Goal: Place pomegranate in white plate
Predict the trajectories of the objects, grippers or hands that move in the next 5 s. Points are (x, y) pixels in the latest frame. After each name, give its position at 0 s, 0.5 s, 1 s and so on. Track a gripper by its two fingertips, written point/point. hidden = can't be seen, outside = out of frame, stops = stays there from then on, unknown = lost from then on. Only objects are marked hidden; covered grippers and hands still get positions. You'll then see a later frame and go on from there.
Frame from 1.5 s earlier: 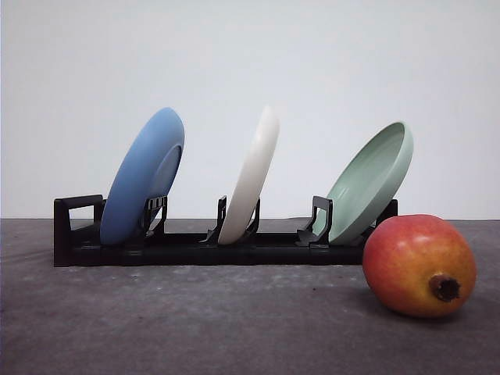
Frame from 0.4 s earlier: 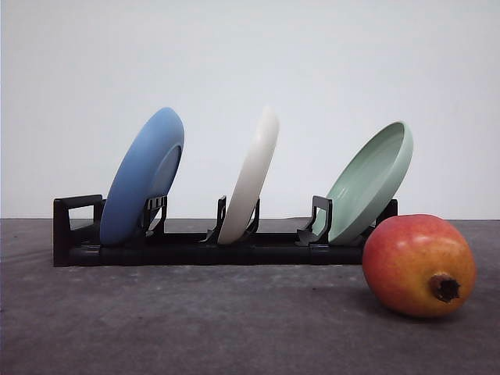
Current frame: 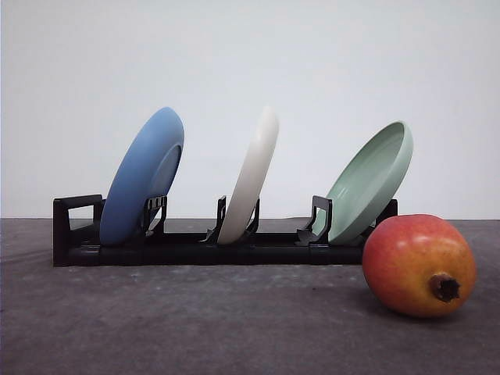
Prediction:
white plate: (249, 175) (249, 175) (249, 175) (249, 175) (249, 175) (250, 169) (255, 80) (171, 70) (133, 160) (137, 240) (141, 314)
robot's left gripper: outside outside (185, 27)/outside (259, 111)/(299, 87) (283, 141)/(296, 135) (290, 137)/(290, 137) (299, 19)/(299, 19) outside (169, 181)/(169, 181) outside (194, 292)/(239, 351)

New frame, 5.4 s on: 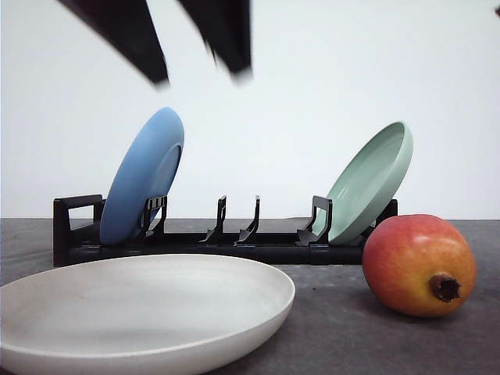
red pomegranate: (419, 266) (419, 266) (419, 266) (391, 233) (270, 183) (181, 213) (161, 262) (157, 266) (154, 266) (157, 266) (148, 268)
robot's left gripper: (182, 108)/(234, 101) outside outside outside outside outside outside outside outside outside outside
robot's right gripper: outside (435, 43)/(492, 108) (373, 212)/(447, 240) (377, 301)/(426, 311) (208, 185)/(256, 206) (84, 292)/(153, 305) (74, 303)/(180, 320) (85, 224)/(188, 255) outside/(430, 12) outside outside

